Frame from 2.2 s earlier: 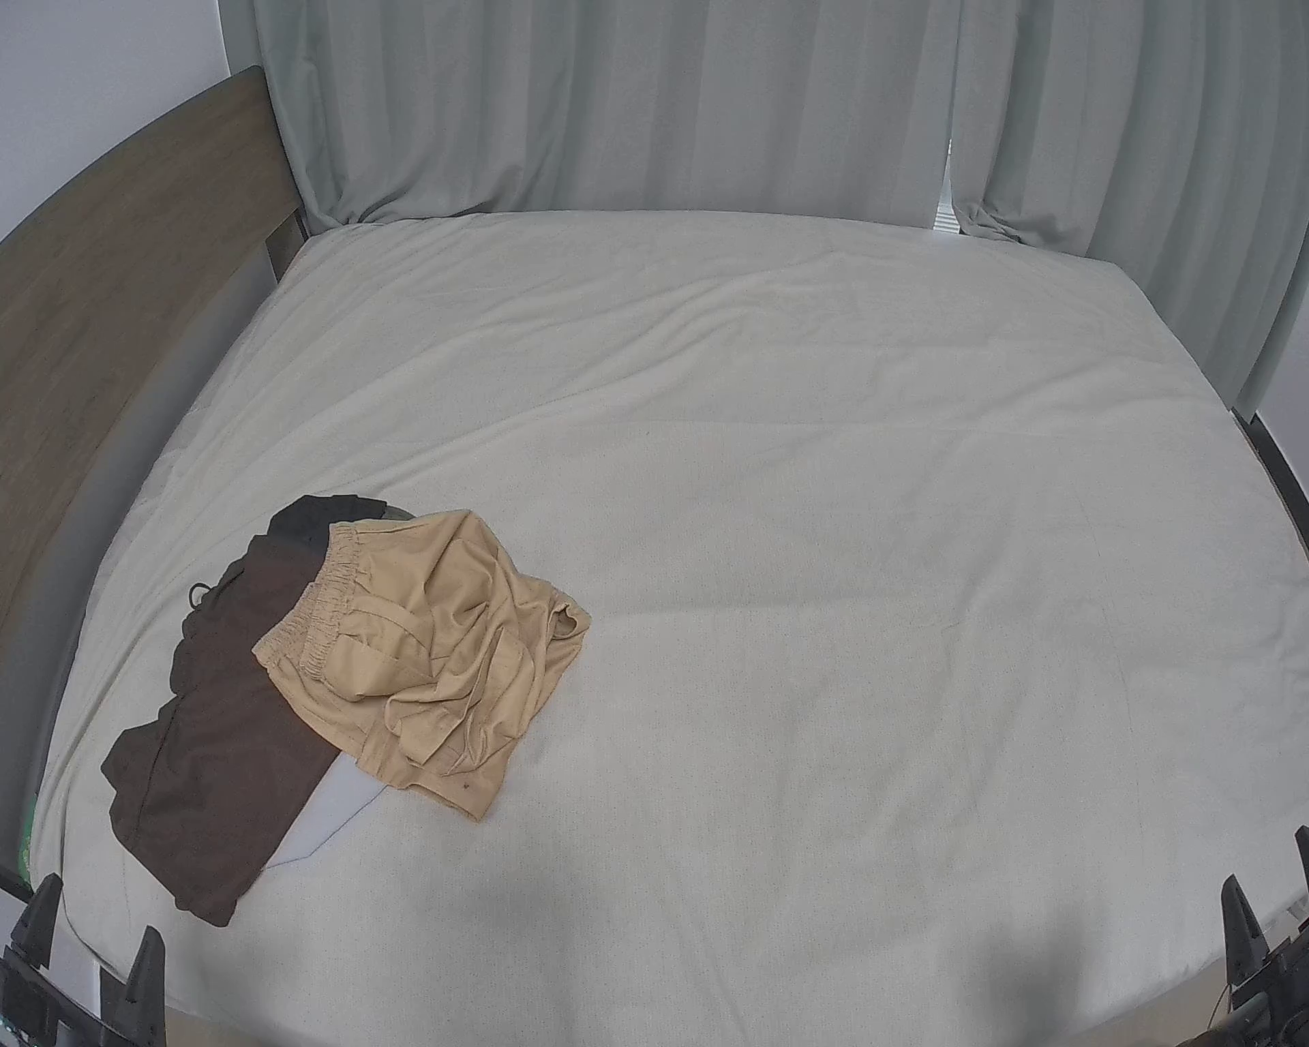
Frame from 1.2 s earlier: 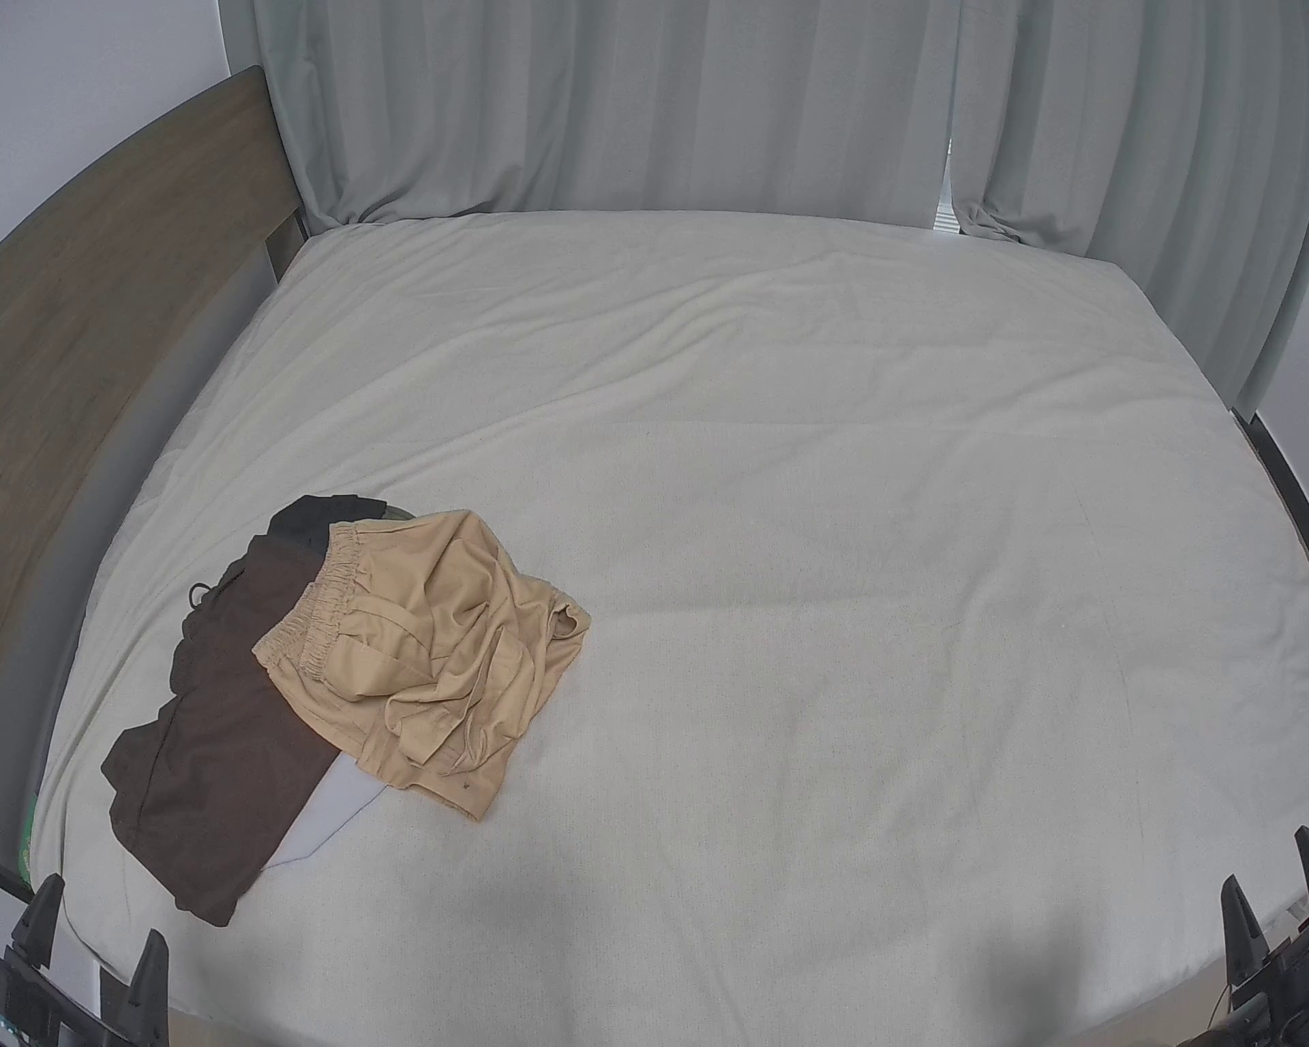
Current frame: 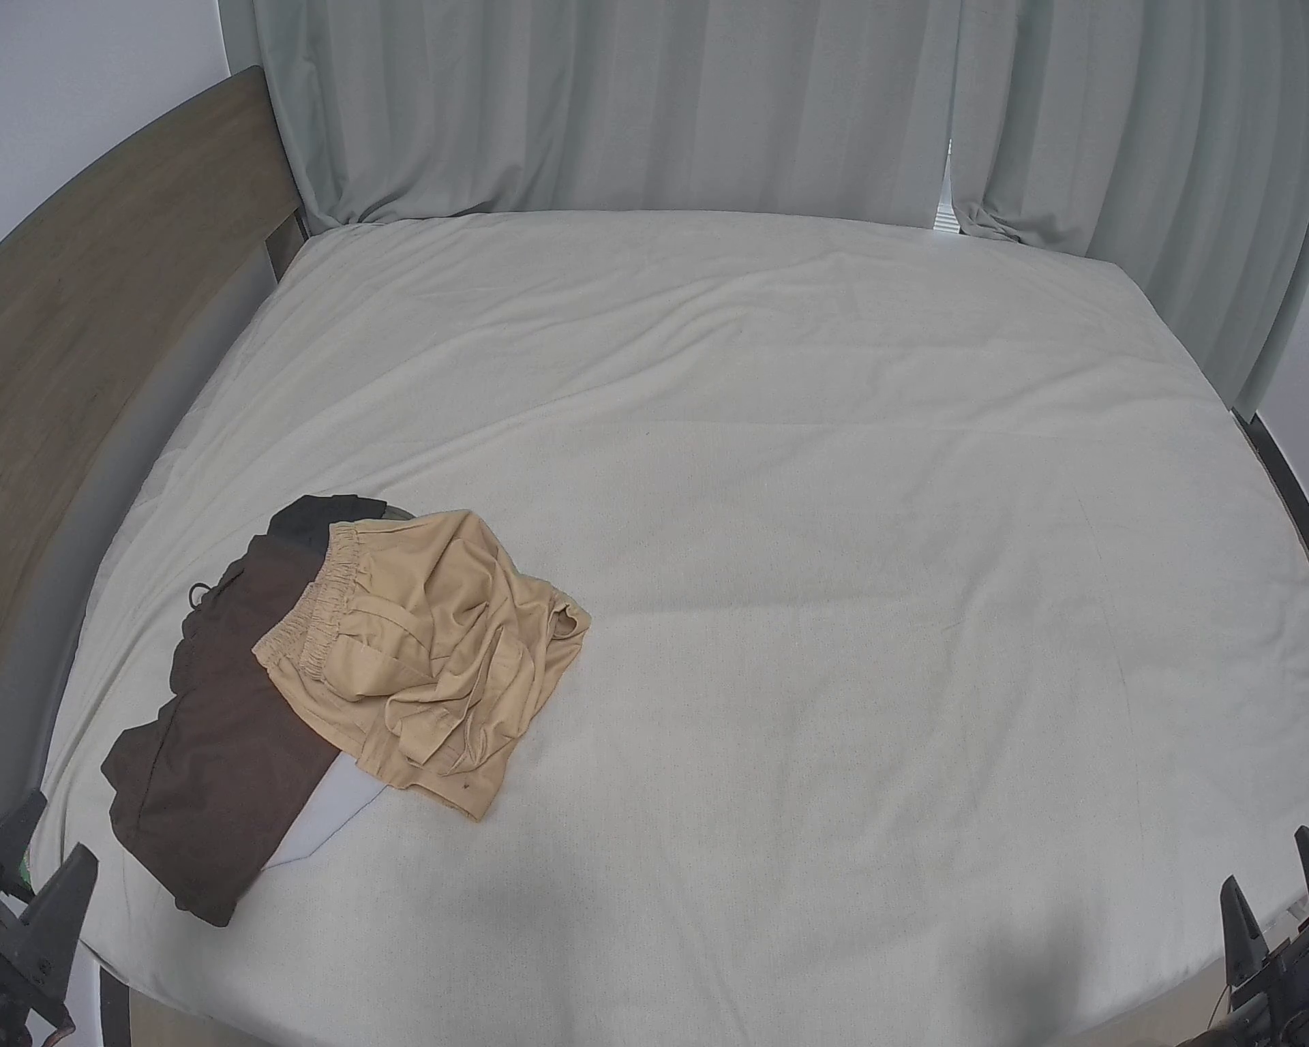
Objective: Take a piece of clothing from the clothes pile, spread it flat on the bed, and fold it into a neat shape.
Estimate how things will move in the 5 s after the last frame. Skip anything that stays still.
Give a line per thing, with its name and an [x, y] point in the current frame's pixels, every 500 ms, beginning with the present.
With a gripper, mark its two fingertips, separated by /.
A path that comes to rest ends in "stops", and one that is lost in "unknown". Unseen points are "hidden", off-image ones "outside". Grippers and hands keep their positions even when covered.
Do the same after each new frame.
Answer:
robot's left gripper: [37, 789]/[81, 848] [79, 729]/[115, 764] [129, 697]/[169, 722] [147, 637]/[184, 646] [177, 599]/[221, 590] [221, 591]/[265, 575] [249, 566]/[284, 547] [265, 582]/[301, 566] [283, 596]/[320, 583] [311, 609]/[347, 598] [326, 616]/[359, 611]

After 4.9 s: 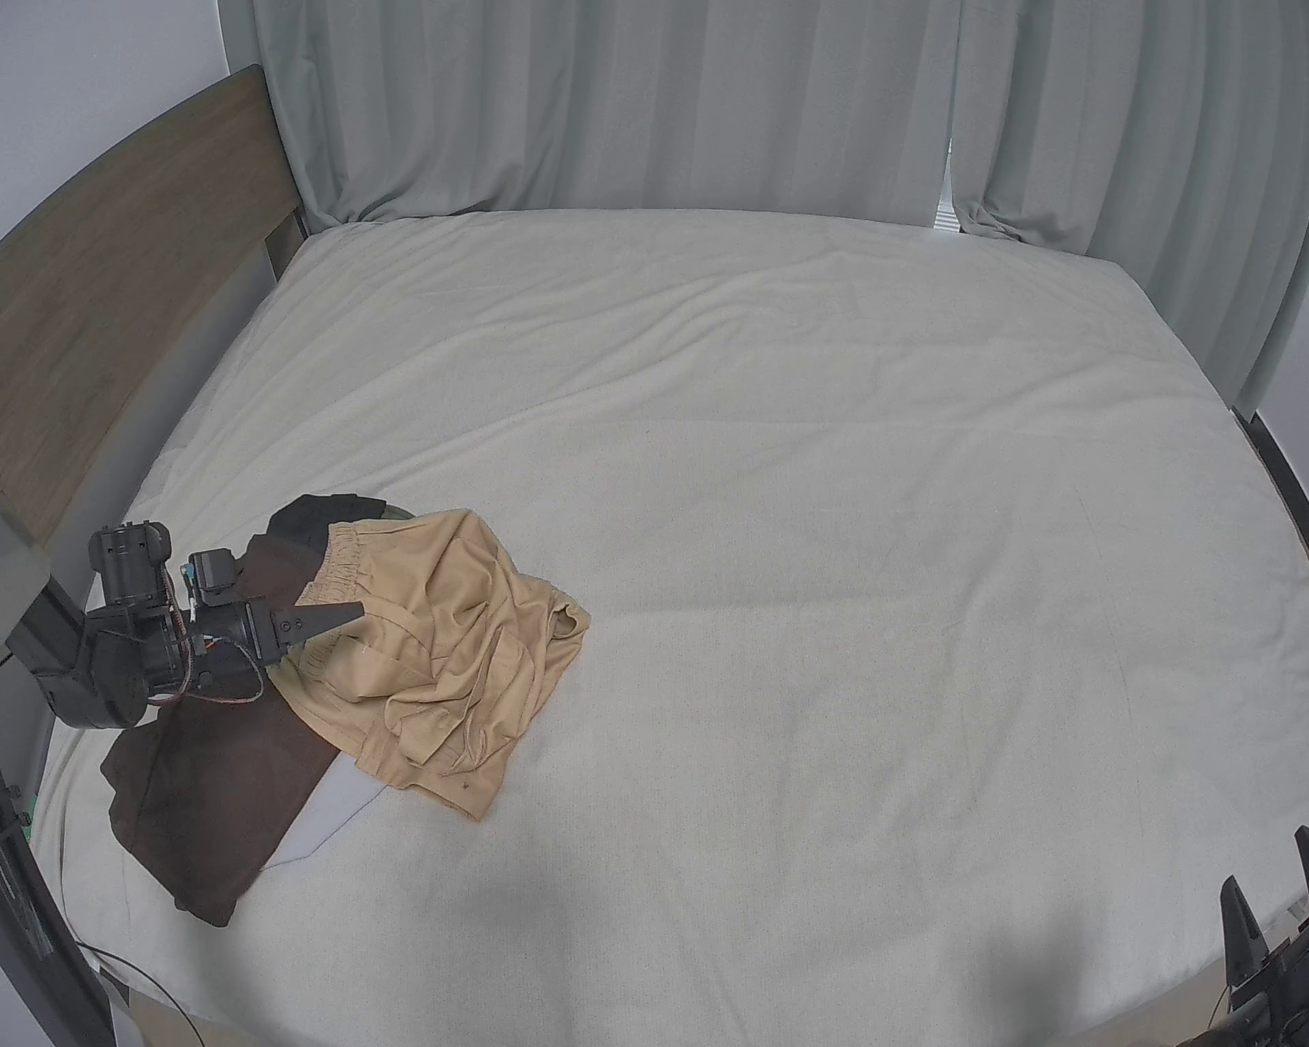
tan drawstring shorts: [425, 654] [429, 656] [432, 656] [434, 661] [436, 660] [436, 659] [433, 657] [428, 652] [423, 648] [423, 650] [462, 652]
robot's left gripper: [322, 614]/[356, 608] [346, 625]/[381, 623] [361, 628]/[395, 630] [376, 634]/[378, 634] [357, 625]/[359, 625] [340, 633]/[342, 633] [330, 599]/[332, 598] [312, 587]/[314, 585] [328, 532]/[329, 527] [353, 500]/[354, 495] [435, 457]/[436, 450]

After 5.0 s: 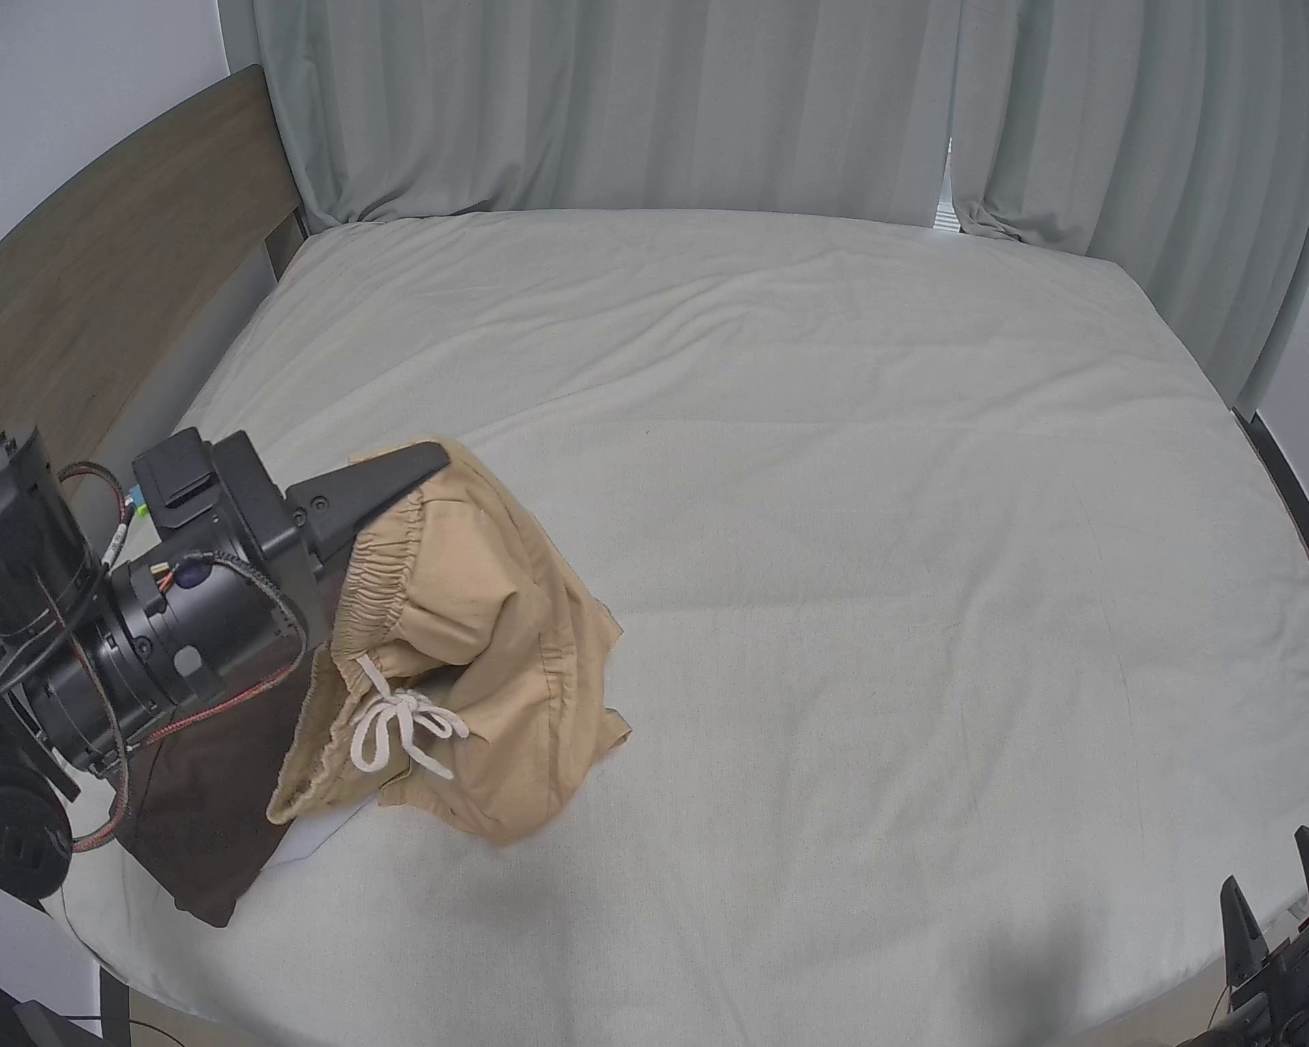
tan drawstring shorts: [462, 652] [540, 663] [613, 679] [723, 698] [871, 672] [958, 619] [837, 622] [772, 655] [732, 677] [698, 697] [689, 708]
robot's left gripper: [435, 457]/[436, 450] [558, 436]/[560, 429] [696, 444]/[700, 437] [856, 477]/[862, 470] [1038, 401]/[1044, 393] [1093, 223]/[1097, 211] [864, 387]/[868, 379] [697, 519]/[700, 515] [597, 577]/[600, 574] [496, 589]/[499, 587] [469, 633]/[473, 632]

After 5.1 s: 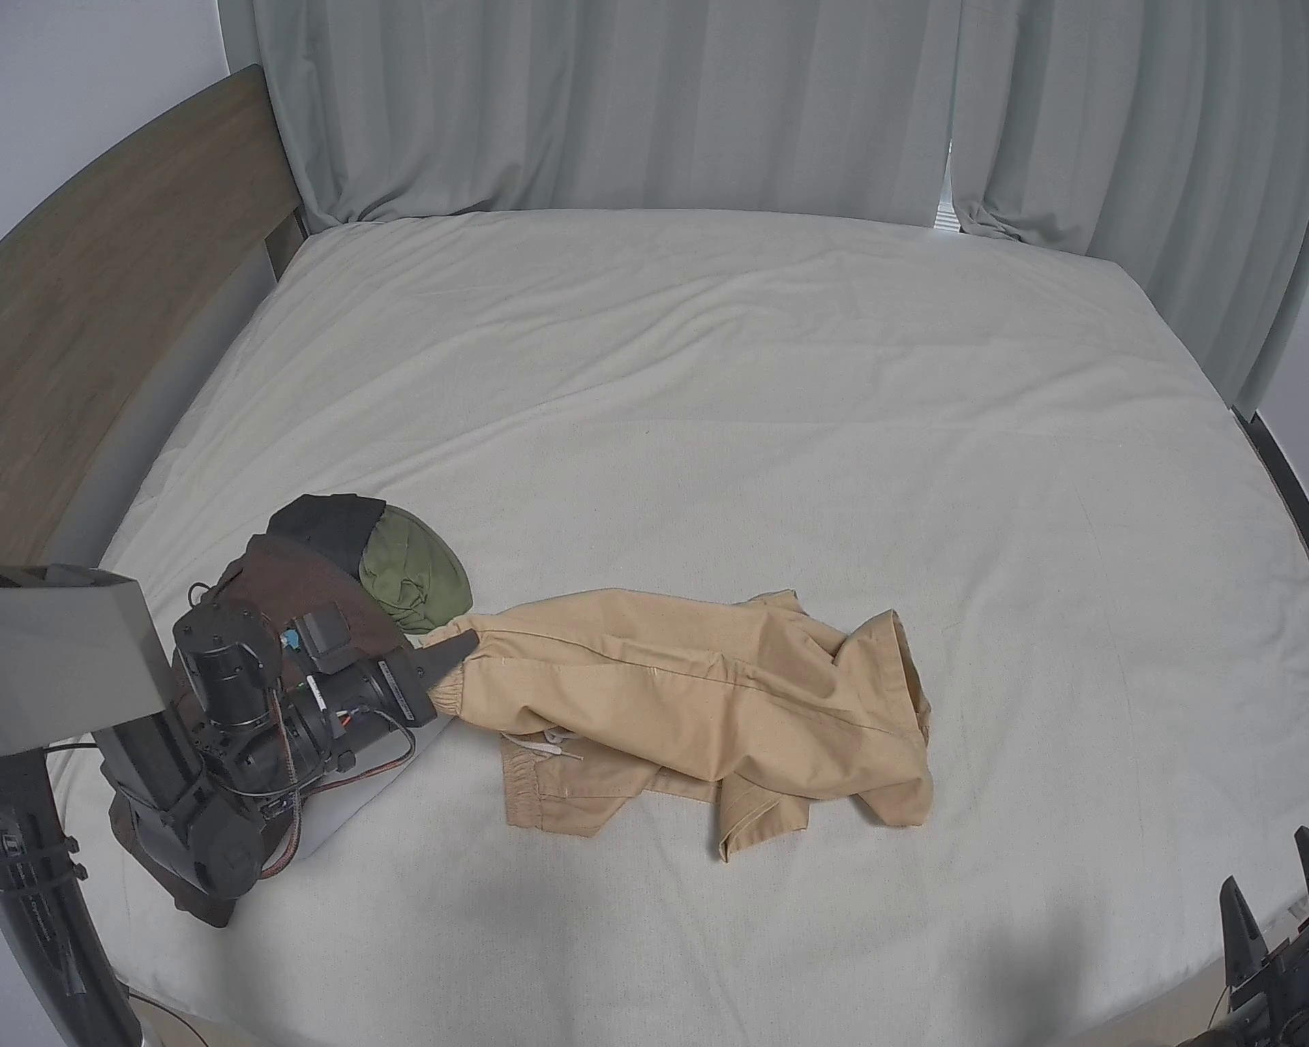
robot's left gripper: [469, 636]/[473, 635] [471, 634]/[474, 633] [469, 623]/[473, 622] [467, 617]/[471, 616] [464, 613]/[468, 612] [460, 609]/[463, 609] [460, 622]/[463, 622] [445, 627]/[448, 627] stops
robot's right gripper: [1234, 873]/[1302, 826] [1236, 871]/[1304, 823] outside [1252, 741]/[1270, 711] [1155, 626]/[1175, 607] [1066, 591]/[1096, 586] [988, 632]/[1023, 639] [955, 646]/[997, 658] [928, 680]/[968, 698] [906, 704]/[942, 728] [876, 723]/[910, 758]

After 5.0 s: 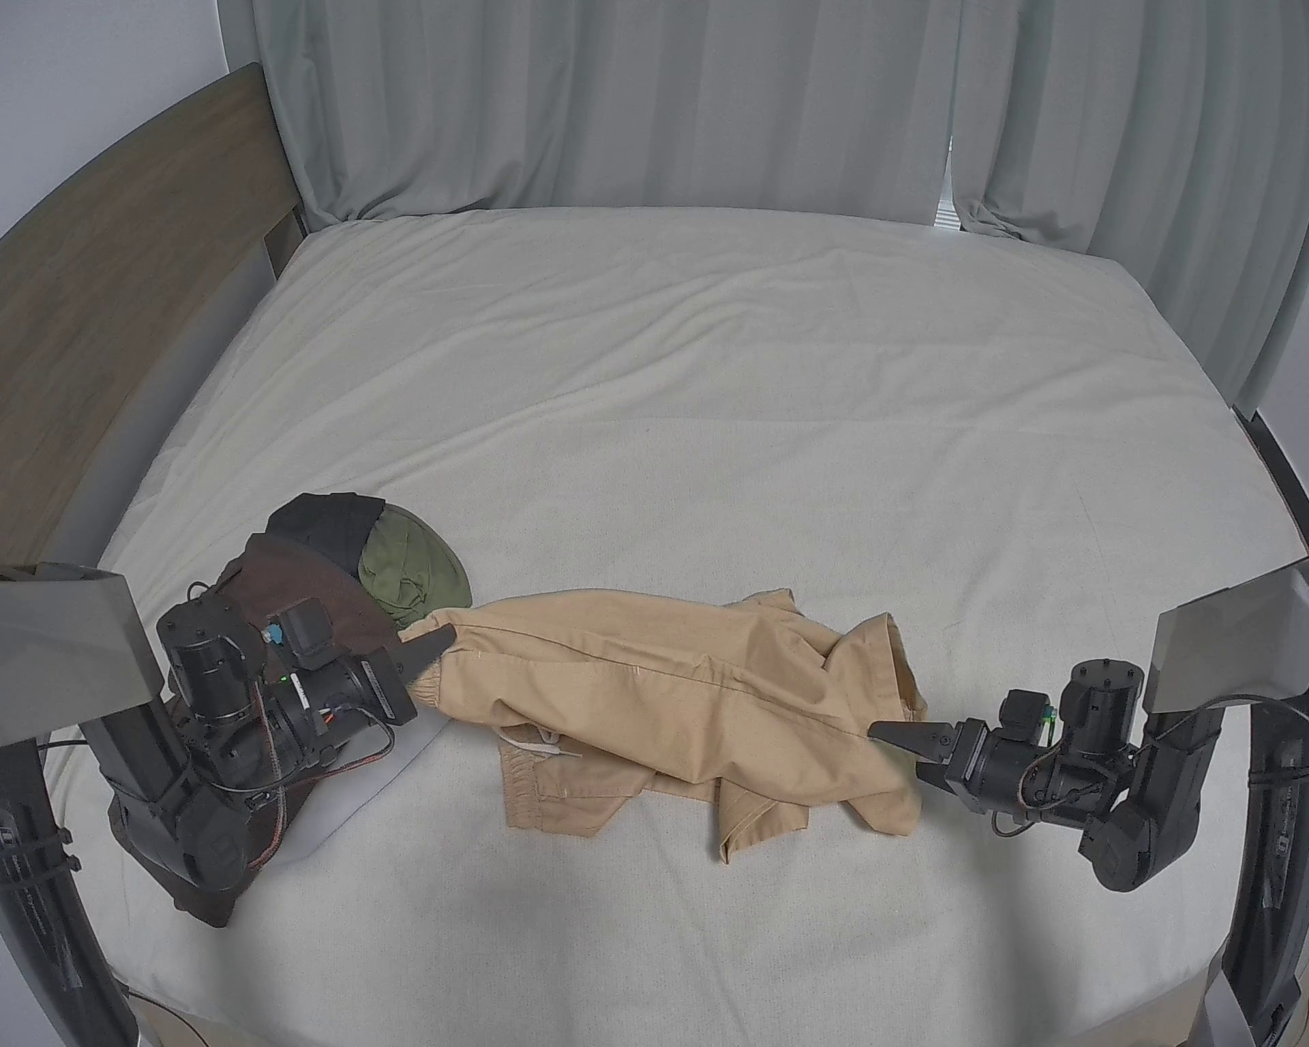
robot's right gripper: [876, 723]/[910, 758] [865, 708]/[894, 750] [903, 696]/[915, 737] [900, 721]/[912, 753] [871, 742]/[887, 765] [908, 719]/[908, 720] [930, 686]/[930, 687] [890, 709]/[905, 729] [868, 740]/[888, 751] [880, 741]/[881, 741] [894, 711]/[894, 711]

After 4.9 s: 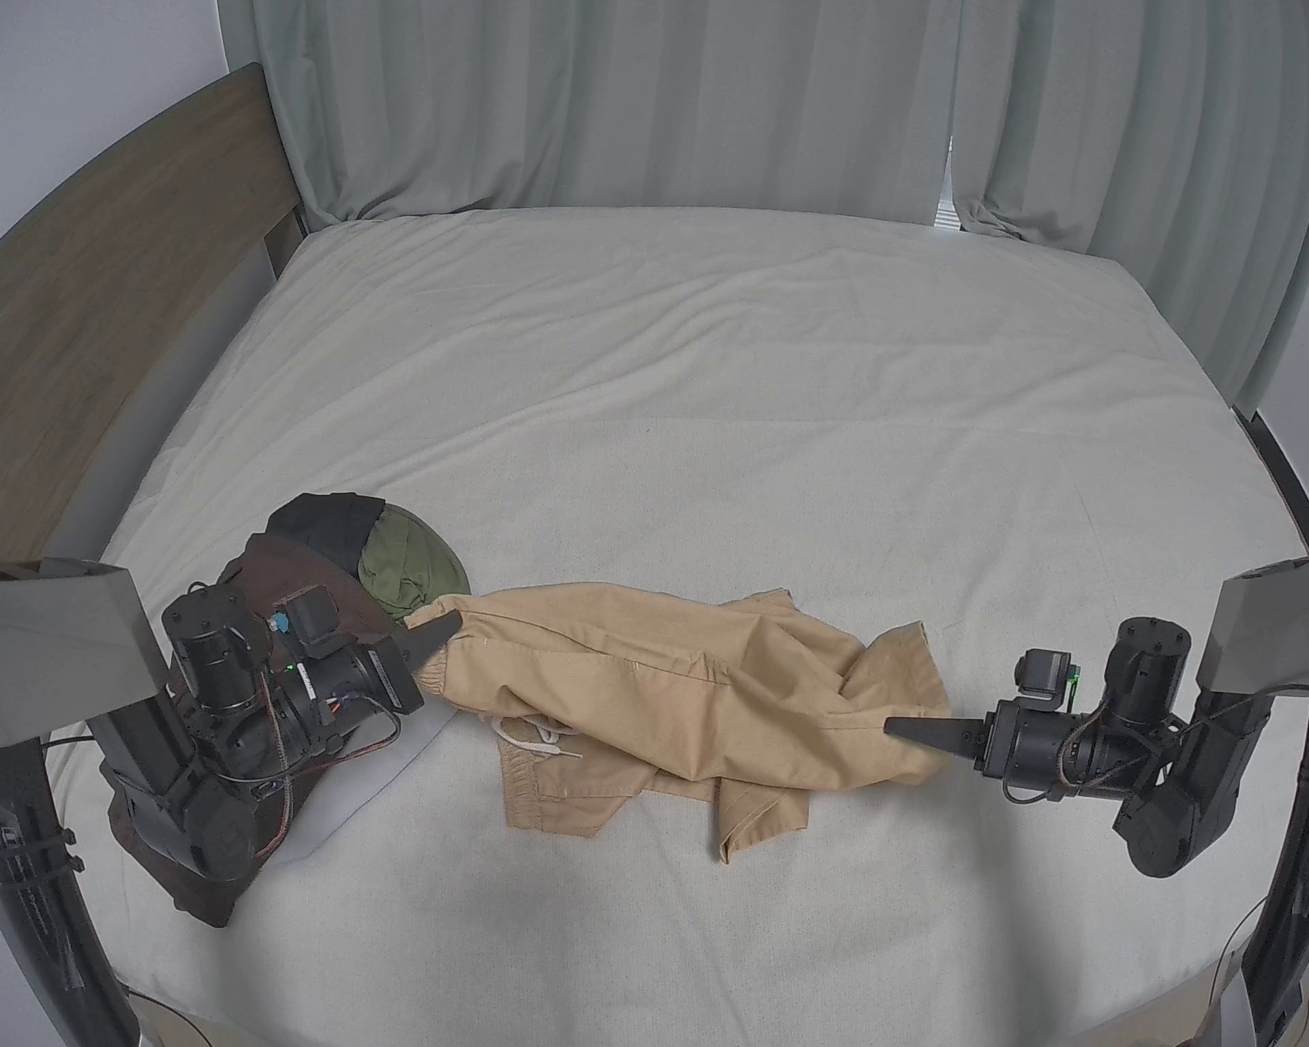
tan drawstring shorts: [685, 703] [675, 683] [679, 668] [682, 654] [687, 640] [693, 628] [697, 611] [695, 601] stops
robot's left gripper: [453, 615]/[456, 615] [448, 570]/[451, 570] [439, 537]/[442, 537] [436, 526]/[440, 527] [427, 506]/[431, 506] [425, 499]/[428, 500] [419, 489]/[422, 490] [405, 457]/[408, 458] [396, 449]/[399, 450] [389, 455]/[392, 455] [391, 469]/[394, 469]
robot's right gripper: [890, 720]/[890, 720] [913, 676]/[913, 676] [937, 644]/[937, 644] [956, 615]/[956, 616] [1001, 551]/[1001, 552] [1028, 512]/[1028, 513] [1050, 480]/[1049, 482] [1064, 471]/[1064, 472] [1065, 470]/[1065, 472] [1065, 473]/[1065, 474] [1056, 464]/[1056, 466]

